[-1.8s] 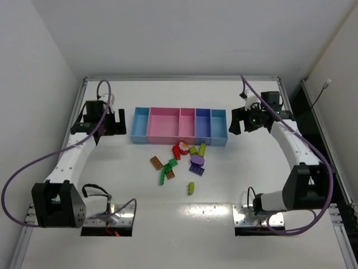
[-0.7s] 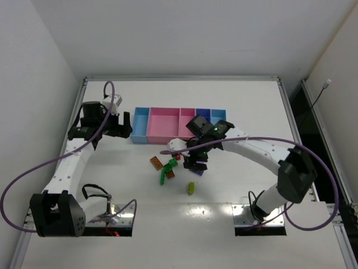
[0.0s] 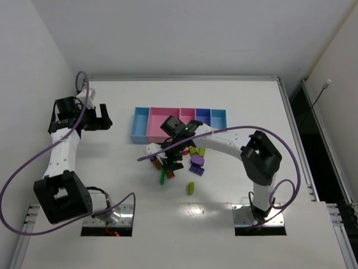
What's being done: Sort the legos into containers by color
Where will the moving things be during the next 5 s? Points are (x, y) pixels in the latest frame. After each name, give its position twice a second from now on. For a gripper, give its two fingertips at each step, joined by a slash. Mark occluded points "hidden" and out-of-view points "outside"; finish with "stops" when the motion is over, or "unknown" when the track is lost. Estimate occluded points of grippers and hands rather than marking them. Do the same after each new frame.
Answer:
robot's left gripper: (94, 122)/(112, 123) (94, 123)/(112, 123) (94, 124)/(111, 124) (95, 123)/(112, 124) (100, 121)/(117, 121) (115, 111)/(131, 115) (114, 111)/(131, 115) (140, 122)/(149, 135) (153, 166)/(146, 184) (167, 170)/(153, 179) (167, 172)/(156, 177)
robot's right gripper: (169, 171)/(163, 158) (170, 175)/(163, 162) (166, 168)/(163, 163) (161, 156)/(159, 150) (180, 122)/(183, 116) (218, 110)/(224, 108) (212, 114)/(222, 113) (215, 108)/(227, 105) (224, 114)/(237, 109) (231, 115)/(244, 110) (238, 115)/(251, 111)

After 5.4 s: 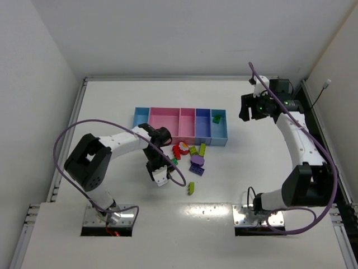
long green brick: hidden hidden (168, 178) hidden (186, 159) (218, 124) (231, 110) (221, 119) (217, 127) (216, 132) (216, 132)
robot's left gripper: (169, 173)/(160, 178) (165, 178)/(160, 180) (170, 178)/(155, 184) (167, 179)/(165, 181) (180, 163)/(178, 165) (223, 115)/(222, 118) (231, 110)/(232, 112) (221, 111)/(223, 114) (216, 113)/(220, 123) (172, 60)/(185, 68) (111, 68)/(129, 71)
robot's right gripper: (240, 116)/(254, 112) (241, 116)/(254, 113) (241, 117)/(254, 114) (241, 117)/(254, 114) (240, 117)/(255, 114) (246, 111)/(265, 112) (250, 110)/(269, 112) (250, 110)/(269, 113) (248, 111)/(266, 113) (210, 126)/(220, 114) (183, 154)/(176, 138)

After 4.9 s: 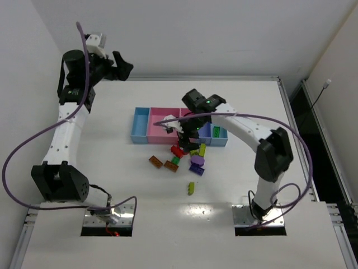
green square brick: (176, 160) (176, 160) (176, 160) hidden hidden hidden hidden hidden (218, 125) (220, 128) (220, 129)
robot's left gripper: (114, 61)/(133, 65) (92, 84)/(109, 84) (92, 88)/(108, 88) (92, 89)/(109, 89) (94, 90)/(110, 91) (104, 96)/(120, 99) (109, 83)/(128, 84) (120, 87)/(139, 89) (122, 84)/(140, 89) (133, 100)/(148, 109) (152, 147)/(150, 166)
robot's right gripper: (184, 152)/(178, 135) (183, 161)/(171, 150) (182, 165)/(170, 157) (178, 163)/(170, 158) (179, 163)/(174, 160) (167, 139)/(165, 134) (195, 114)/(200, 109) (219, 116)/(224, 114) (215, 124)/(220, 122) (213, 122)/(227, 118) (215, 101)/(231, 92)

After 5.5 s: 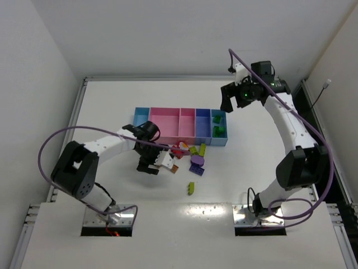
brown flat brick: (156, 162) (156, 162) hidden hidden (199, 113) (193, 108) (189, 118) (187, 127) (187, 127) hidden (187, 127)
robot's left gripper: (159, 158)/(151, 174) (164, 157)/(155, 170) (160, 160)/(157, 165) (173, 139)/(171, 146) (201, 109)/(203, 113) (195, 105)/(198, 107) (189, 106)/(196, 111) (176, 100)/(187, 104) (104, 51)/(126, 53) (84, 72)/(108, 72) (84, 75)/(108, 76)
robot's right gripper: (221, 109)/(237, 101) (225, 111)/(241, 103) (226, 111)/(242, 104) (225, 112)/(240, 105) (225, 106)/(241, 102) (228, 105)/(243, 103) (227, 106)/(242, 103) (218, 116)/(229, 107) (169, 158)/(171, 143) (167, 165)/(171, 152) (167, 172)/(171, 157)

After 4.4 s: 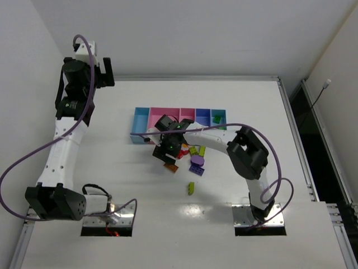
brown flat brick: (171, 166) (171, 166) (171, 166) (171, 165) (160, 159) (187, 121) (190, 121) (189, 125) (189, 130) stops
robot's left gripper: (85, 70)/(109, 70) (84, 75)/(108, 76) (86, 76)/(109, 77) (86, 76)/(109, 78) (89, 79)/(112, 82) (97, 81)/(119, 82) (100, 80)/(122, 82) (102, 83)/(124, 84) (111, 84)/(131, 89) (148, 121)/(158, 140) (184, 173)/(177, 190)
robot's right gripper: (168, 164)/(172, 151) (166, 171)/(170, 157) (169, 172)/(173, 158) (170, 171)/(173, 163) (163, 163)/(164, 158) (180, 115)/(184, 112) (190, 122)/(194, 120) (187, 126)/(195, 124) (181, 126)/(191, 122) (224, 113)/(237, 111) (254, 127)/(267, 130)

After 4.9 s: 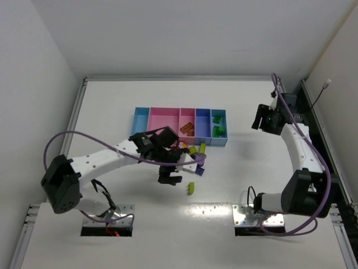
lime curved brick: (191, 188) hidden (191, 188) (191, 188) hidden hidden hidden hidden (139, 98) (140, 117) (142, 129)
robot's left gripper: (181, 167)/(176, 185) (196, 180)/(183, 194) (196, 177)/(182, 182) (194, 180)/(180, 183) (199, 183)/(186, 186) (195, 189)/(191, 189) (205, 168)/(202, 173) (179, 99)/(183, 103) (135, 98)/(140, 99) (137, 118)/(142, 118) (135, 121)/(145, 121)
robot's right gripper: (253, 127)/(266, 130) (257, 129)/(269, 134) (258, 132)/(270, 137) (258, 135)/(270, 141) (258, 135)/(270, 141) (258, 136)/(270, 141) (252, 131)/(265, 137) (223, 108)/(238, 106) (202, 104)/(215, 97) (199, 107)/(212, 99) (199, 110)/(211, 101)

